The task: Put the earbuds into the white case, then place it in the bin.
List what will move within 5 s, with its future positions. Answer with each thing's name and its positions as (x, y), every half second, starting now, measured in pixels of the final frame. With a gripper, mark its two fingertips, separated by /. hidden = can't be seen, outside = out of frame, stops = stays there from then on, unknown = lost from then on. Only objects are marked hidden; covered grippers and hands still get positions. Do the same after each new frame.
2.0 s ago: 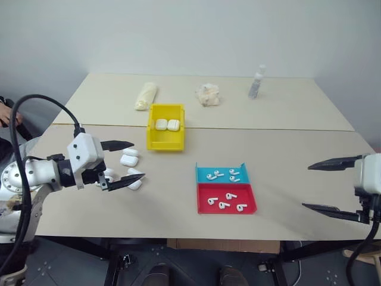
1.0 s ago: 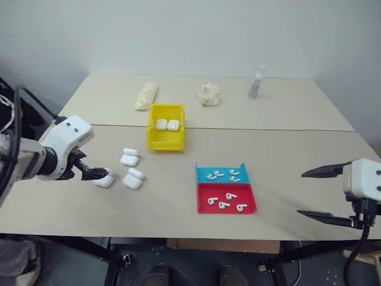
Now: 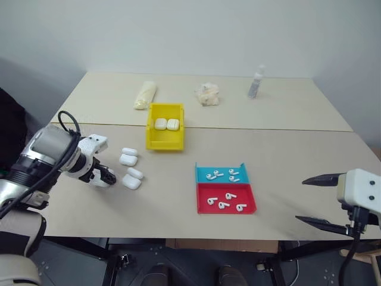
white earbud charging case: (104, 178) (104, 178) (104, 178) (113, 133) (155, 142) (169, 165) (173, 168) (174, 168) stops
left gripper: (102, 162)/(115, 181) (105, 167)/(118, 183) (99, 170)/(112, 182) (111, 130)/(123, 145) (152, 136)/(167, 155) (166, 159)/(180, 179) (170, 162)/(183, 182) (171, 162)/(184, 181) stops
right gripper: (302, 182)/(295, 216) (304, 182)/(296, 215) (304, 179)/(296, 212) (296, 172)/(292, 209) (251, 185)/(254, 211) (235, 189)/(236, 210) (235, 193)/(238, 211) (234, 194)/(238, 211) (234, 195)/(237, 211) (234, 198)/(237, 210) (235, 200)/(237, 210)

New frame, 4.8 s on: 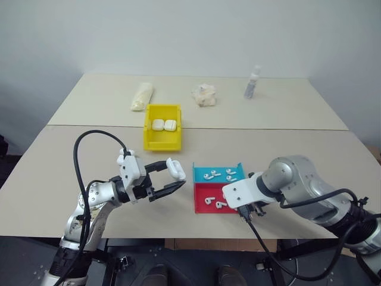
white earbud charging case: (176, 170) (175, 171) (174, 172) (175, 172) (175, 172) (176, 172) (179, 172) (192, 169) (203, 170) stops
white earbud: hidden hidden hidden hidden hidden hidden hidden (245, 122) (233, 129) (219, 145) (213, 157)
left gripper: (173, 164)/(186, 182) (173, 165)/(185, 183) (172, 166)/(185, 184) (172, 166)/(185, 184) (173, 166)/(185, 184) (173, 166)/(185, 184) (176, 165)/(188, 184) (190, 161)/(202, 185) (202, 160)/(214, 189) (206, 160)/(218, 190) (204, 161)/(217, 191)
right gripper: (235, 200)/(238, 210) (235, 200)/(237, 210) (235, 201)/(236, 209) (235, 200)/(237, 209) (235, 200)/(237, 208) (235, 202)/(237, 208) (236, 192)/(237, 197) (242, 138)/(239, 147) (230, 123)/(227, 135) (216, 138)/(214, 151) (212, 149)/(211, 167)

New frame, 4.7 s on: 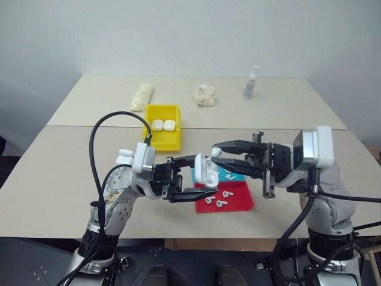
white earbud charging case: (206, 170) (204, 173) (203, 175) (170, 188) (175, 191) (174, 194) stops
white earbud: (215, 153) (211, 160) (207, 167) (172, 182) (176, 185) stops
left gripper: (205, 160)/(218, 190) (203, 162)/(216, 192) (201, 164)/(213, 194) (168, 179)/(178, 202) (172, 183)/(183, 205) stops
right gripper: (212, 145)/(211, 159) (212, 151)/(211, 173) (212, 157)/(211, 186) (232, 141)/(232, 163) (227, 145)/(230, 161) (227, 156)/(230, 170) (227, 162)/(230, 172) (227, 164)/(229, 173) (227, 166)/(228, 174) stops

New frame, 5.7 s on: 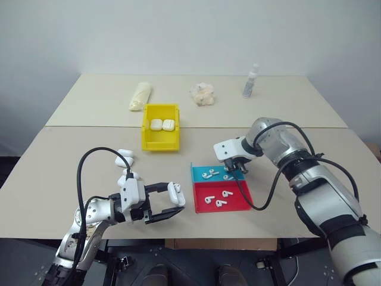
white earbud charging case: (176, 194) (184, 183) (200, 171) (214, 163) (217, 160) (217, 162) (218, 163) (221, 160) (225, 157) (199, 126) (167, 101)
white earbud: (177, 188) (186, 177) (203, 164) (217, 156) (220, 153) (220, 155) (220, 157) hidden hidden hidden hidden
white earbud: (229, 170) (228, 149) (232, 143) (232, 153) (224, 162) (223, 167) (221, 169) hidden hidden hidden hidden
left gripper: (174, 186)/(185, 207) (181, 175)/(193, 198) (197, 162)/(209, 188) (211, 153)/(223, 180) (214, 152)/(227, 178) (214, 153)/(227, 180) (214, 154)/(228, 180) (216, 150)/(230, 174) (219, 146)/(233, 169) (193, 122)/(208, 134) (158, 104)/(180, 104)
right gripper: (226, 167)/(227, 173) (226, 146)/(225, 153) (231, 140)/(228, 149) (231, 149)/(226, 159) (223, 156)/(219, 168) (228, 155)/(224, 168) (234, 148)/(230, 161) (227, 146)/(224, 155) (220, 143)/(218, 148) (224, 136)/(223, 139) (226, 142)/(225, 144)

